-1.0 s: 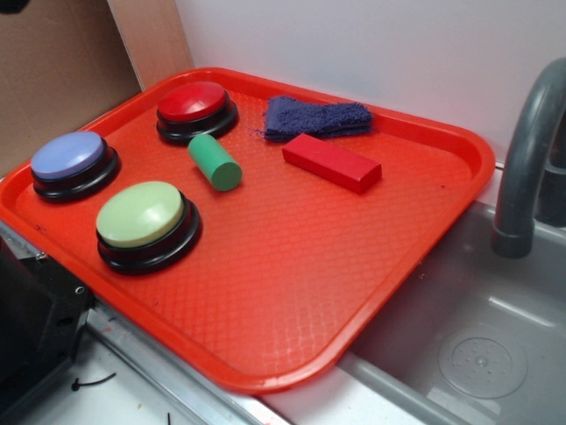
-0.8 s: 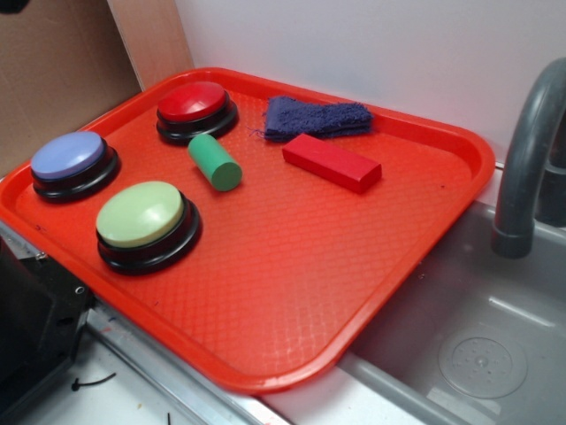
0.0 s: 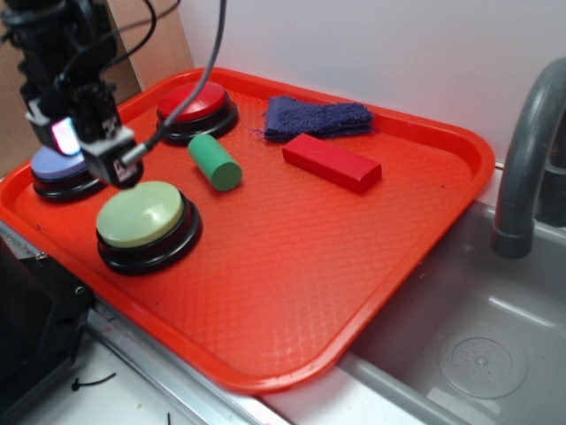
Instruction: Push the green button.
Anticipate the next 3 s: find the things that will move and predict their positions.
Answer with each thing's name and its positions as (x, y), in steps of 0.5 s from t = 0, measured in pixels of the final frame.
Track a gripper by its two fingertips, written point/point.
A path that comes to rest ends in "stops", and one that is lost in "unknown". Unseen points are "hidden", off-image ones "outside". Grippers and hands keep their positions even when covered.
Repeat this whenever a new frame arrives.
robot's right gripper: (68, 146)/(115, 167) (92, 185)/(134, 209) (117, 197)/(155, 224) (91, 145)/(133, 170) (86, 118)/(128, 144) (80, 96)/(124, 120) (76, 79)/(120, 102)

